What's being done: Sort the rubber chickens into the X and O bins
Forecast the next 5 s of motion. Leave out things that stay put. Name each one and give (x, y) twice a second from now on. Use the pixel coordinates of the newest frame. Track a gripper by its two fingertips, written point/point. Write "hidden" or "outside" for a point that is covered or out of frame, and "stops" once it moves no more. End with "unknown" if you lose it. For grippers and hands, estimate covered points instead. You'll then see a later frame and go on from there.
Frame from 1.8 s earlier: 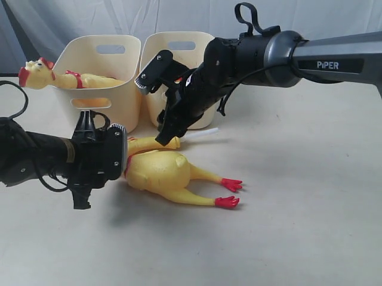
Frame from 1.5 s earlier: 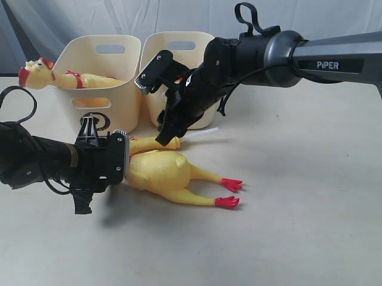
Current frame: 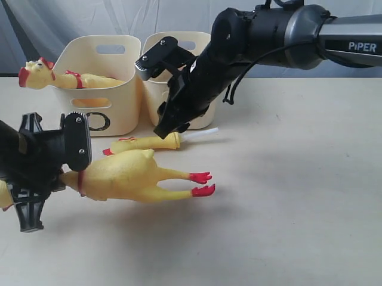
whole yellow rubber chicken: (110, 178) (86, 179) (73, 164) (76, 126) (79, 88) (80, 62) (92, 66) (103, 77) (100, 76) stops
robot's left gripper: (61, 175)/(62, 186) (31, 181)/(34, 193) outside outside (39, 111)/(50, 114) (74, 75)/(85, 76) (84, 70)/(93, 67) (93, 89)/(102, 86) (88, 90)/(97, 87) (91, 80)/(108, 72) (63, 48)/(97, 40)
robot's right gripper: (161, 131)/(177, 112) (168, 137)/(177, 128) (174, 129)/(174, 129) (199, 119)/(200, 119) (213, 148)/(213, 148) (206, 146)/(207, 146) (199, 145)/(199, 145) stops

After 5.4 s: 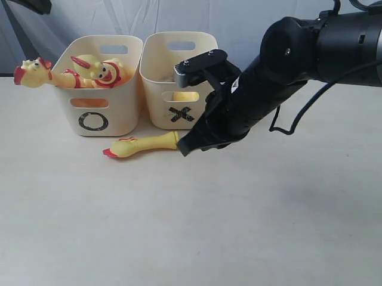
rubber chicken head with white tube: (150, 143) (150, 143) (150, 143) (150, 143) (150, 143) (150, 143) (150, 143) (150, 143) (150, 143) (150, 144) (143, 147)
robot's left gripper: (46, 12)/(48, 12) outside outside outside outside stops
robot's right gripper: (200, 144)/(200, 144) (201, 142)/(201, 142) (191, 148)/(191, 148) (155, 148)/(155, 148) (151, 149)/(151, 149) (144, 157)/(146, 132) (143, 155)/(145, 132) (148, 152)/(151, 130) (145, 152)/(148, 130) (146, 148)/(148, 136) (138, 146)/(140, 136)

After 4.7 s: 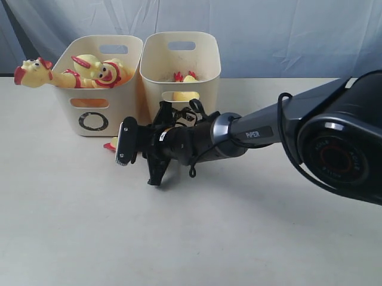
rubber chicken head with white tube: (150, 145) (138, 149) (109, 129) (119, 102) (155, 73) (192, 43) (203, 31) (198, 32) (193, 32) (193, 24) (193, 23)
robot's right gripper: (145, 149)/(147, 138) (132, 153)/(134, 142) (101, 155)/(105, 144) (80, 64)/(88, 53) outside (180, 4)/outside (173, 2)/outside (163, 8)/(172, 3) (177, 15)/(185, 12) outside outside

